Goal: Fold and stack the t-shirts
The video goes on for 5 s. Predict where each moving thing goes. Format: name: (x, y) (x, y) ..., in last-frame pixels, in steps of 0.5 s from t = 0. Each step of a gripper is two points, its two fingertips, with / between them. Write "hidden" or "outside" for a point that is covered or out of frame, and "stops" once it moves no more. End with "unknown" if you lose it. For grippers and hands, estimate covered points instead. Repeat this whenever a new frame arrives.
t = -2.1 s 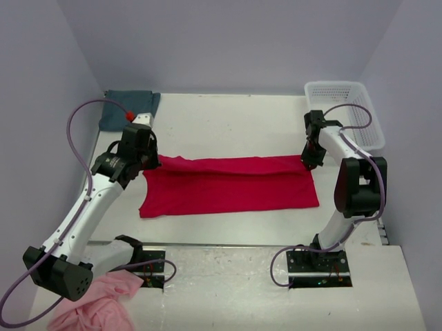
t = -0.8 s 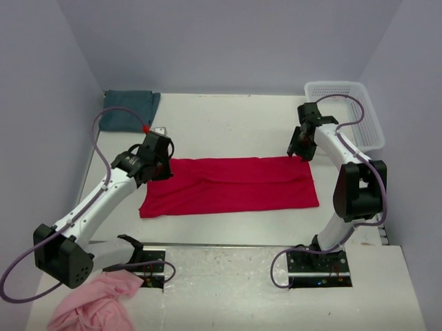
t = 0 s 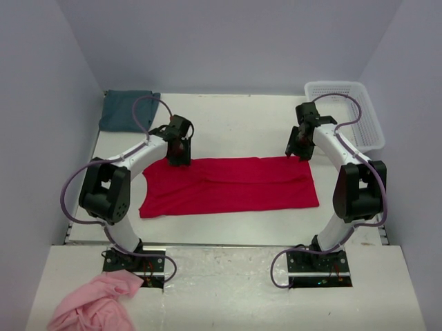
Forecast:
robot's left gripper: (181, 166)/(188, 165) (182, 164)/(189, 163) (184, 167)/(187, 167) (183, 175)/(183, 175) (205, 206)/(205, 206) (191, 202)/(200, 202) (152, 182)/(162, 175) (152, 192)/(162, 185) (152, 189)/(160, 184) (152, 179)/(152, 179) (151, 173)/(151, 173)
robot's right gripper: (289, 157)/(298, 160) (289, 156)/(298, 159) (289, 155)/(298, 158) (289, 155)/(298, 158) (289, 155)/(298, 158) (289, 155)/(298, 158) (283, 154)/(292, 156) (279, 151)/(289, 154) stops

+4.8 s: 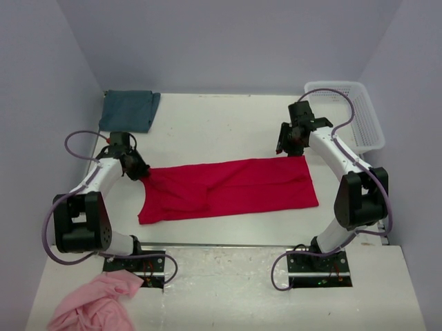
robot's left gripper: (149, 174)/(149, 174) (150, 166)/(150, 166) (149, 165)/(149, 165) (141, 161)/(147, 156) (160, 157)/(160, 157) (189, 176)/(189, 176) (191, 188)/(191, 188) (188, 196)/(188, 196) (182, 206)/(182, 206) (188, 190)/(188, 190) (185, 203)/(185, 203)

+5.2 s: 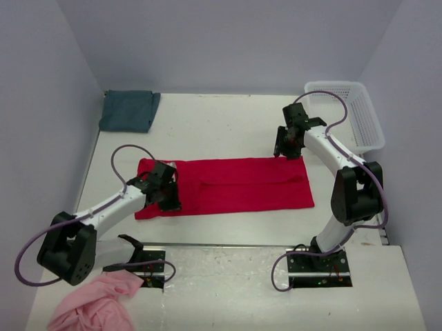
red t-shirt: (223, 186) (223, 186) (223, 186) (223, 186) (223, 186) (223, 186) (223, 186) (222, 187) (219, 188) (222, 185) (230, 175)
robot's left gripper: (181, 208)/(181, 208) (180, 209)/(180, 209) (186, 190)/(186, 190) (175, 199)/(175, 199) (156, 214)/(156, 214) (172, 186)/(172, 186) (163, 182)/(163, 182) (164, 182)/(164, 182) (165, 181)/(165, 181) (191, 163)/(191, 163) (228, 130)/(228, 130)
robot's right gripper: (276, 156)/(286, 158) (275, 156)/(285, 158) (275, 157)/(284, 158) (275, 156)/(284, 158) (272, 156)/(282, 158) (274, 158)/(282, 160) (279, 168)/(279, 168) (267, 179)/(267, 179) (260, 193)/(260, 193) (247, 206)/(247, 206) (230, 203)/(230, 203)

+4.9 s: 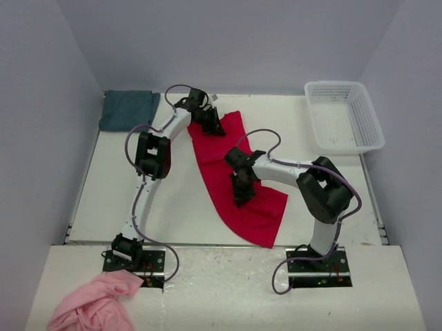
red t-shirt: (233, 177) (223, 170) (218, 167) (218, 167) (218, 166) (221, 160) stops
robot's left gripper: (225, 135)/(225, 135) (216, 120)/(216, 120) (209, 96)/(211, 95) (211, 125)/(211, 125) (198, 142)/(198, 142) (209, 124)/(209, 124) (210, 119)/(210, 119) (202, 102)/(205, 101) (211, 174)/(214, 175) (210, 203)/(220, 205) (216, 211)/(225, 214)
robot's right gripper: (238, 206)/(238, 206) (219, 188)/(219, 188) (245, 179)/(245, 179) (256, 199)/(256, 199) (253, 201)/(253, 201) (246, 206)/(246, 206) (234, 209)/(234, 209) (240, 205)/(249, 203) (253, 215)/(264, 215) (257, 212)/(268, 214) (257, 211)/(268, 213)

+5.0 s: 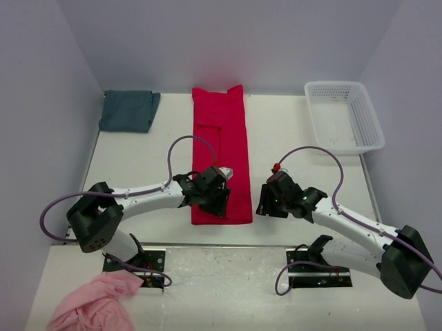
robot's left gripper: (216, 211)/(225, 214) (220, 210)/(229, 212) (228, 213)/(228, 213) (241, 213)/(241, 213) (224, 222)/(224, 222) (206, 224)/(215, 225) (209, 218)/(217, 219) (215, 225)/(215, 225) (216, 228)/(216, 228) (211, 228)/(213, 228) (198, 216)/(208, 217)
robot's right gripper: (257, 211)/(268, 213) (256, 212)/(267, 213) (256, 212)/(267, 213) (256, 212)/(268, 213) (257, 215)/(262, 215) (251, 214)/(251, 214) (241, 213)/(241, 213) (235, 220)/(235, 220) (238, 227)/(238, 227) (240, 224)/(240, 224) (239, 212)/(254, 211)

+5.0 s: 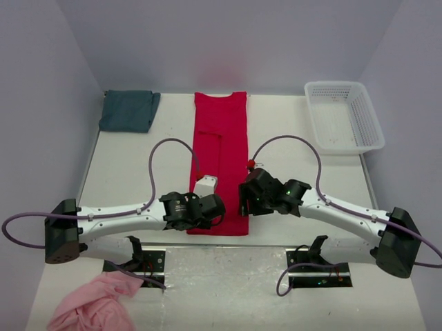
red t-shirt: (220, 165) (220, 165) (220, 165) (220, 165) (220, 165) (220, 166) (221, 168) (220, 170) (220, 170) (219, 155) (218, 143)
robot's left gripper: (200, 217)/(209, 218) (180, 219)/(190, 218) (187, 221)/(198, 220) (187, 223)/(198, 222) (186, 224)/(200, 222) (187, 227)/(201, 225) (198, 228)/(200, 228) (195, 228)/(195, 228) (198, 222)/(198, 222) (196, 163)/(196, 163) (197, 146)/(197, 146)
robot's right gripper: (239, 212)/(253, 211) (248, 225)/(258, 226) (241, 227)/(249, 228) (238, 229)/(243, 230) (241, 232)/(241, 232) (242, 232)/(242, 232) (244, 233)/(244, 233) (245, 233)/(245, 233) (244, 225)/(244, 225) (239, 164)/(239, 164) (238, 150)/(238, 150)

